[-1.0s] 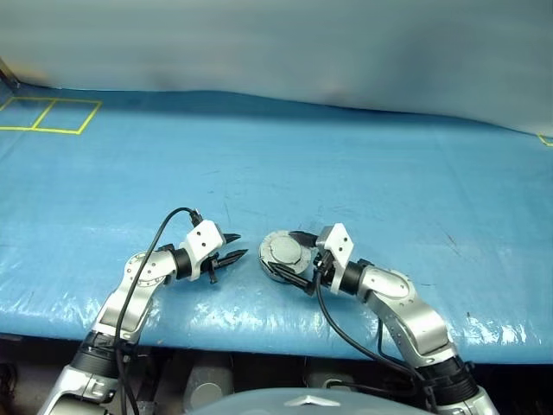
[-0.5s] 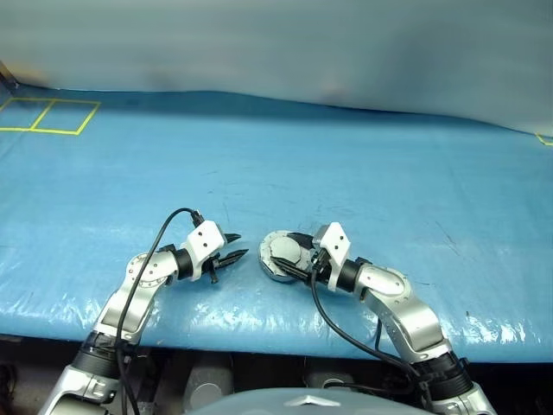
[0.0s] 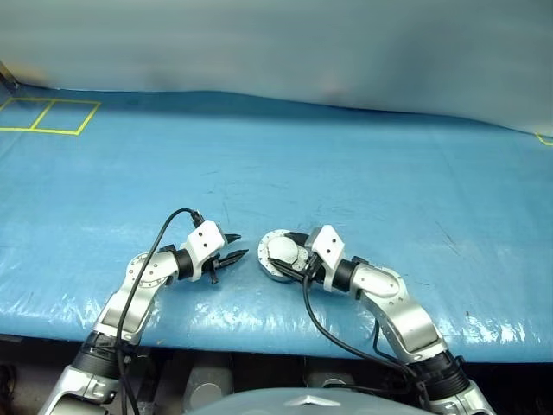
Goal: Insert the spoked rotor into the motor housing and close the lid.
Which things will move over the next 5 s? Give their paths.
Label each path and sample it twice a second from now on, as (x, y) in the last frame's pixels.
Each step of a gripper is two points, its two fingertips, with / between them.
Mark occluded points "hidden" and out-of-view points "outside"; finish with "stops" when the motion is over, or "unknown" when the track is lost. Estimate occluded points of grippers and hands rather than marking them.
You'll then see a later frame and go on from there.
round silver lid: (283, 252) (283, 252) (283, 252) (284, 252) (284, 252) (285, 252) (287, 253) (287, 253) (287, 252) (289, 239) (292, 215)
silver motor housing: (284, 258) (284, 258) (284, 258) (284, 258) (284, 258) (285, 258) (287, 258) (287, 257) (287, 257) (289, 243) (292, 219)
left gripper: (241, 236)/(249, 250) (258, 239)/(263, 246) (269, 241)/(272, 245) (268, 243)/(271, 247) (265, 246)/(267, 249) (266, 248)/(269, 250) (268, 247)/(272, 250) (269, 248)/(272, 251) (269, 249)/(271, 252) (265, 232)/(267, 235) (262, 217)/(264, 216)
right gripper: (268, 258)/(283, 234) (268, 259)/(283, 234) (268, 260)/(283, 234) (269, 259)/(283, 234) (269, 259)/(284, 234) (278, 243)/(298, 224) (294, 247)/(306, 242) (301, 252)/(304, 256) (301, 248)/(304, 253) (305, 236)/(307, 242) (310, 215)/(311, 222)

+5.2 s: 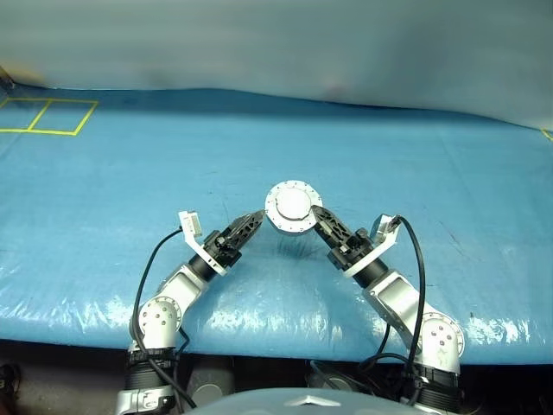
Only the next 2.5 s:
round silver lid: (293, 206) (283, 214) (276, 220) (254, 216) (202, 189) (193, 183)
silver motor housing: (293, 209) (283, 216) (276, 222) (254, 217) (203, 194) (194, 189)
left gripper: (263, 214)/(264, 210) (268, 216)/(270, 209) (269, 216)/(273, 206) (253, 208)/(255, 197) (199, 184)/(197, 173) (141, 159)/(169, 147)
right gripper: (312, 206)/(312, 214) (303, 204)/(304, 215) (298, 199)/(300, 213) (302, 192)/(305, 205) (310, 193)/(311, 204) (308, 198)/(324, 206)

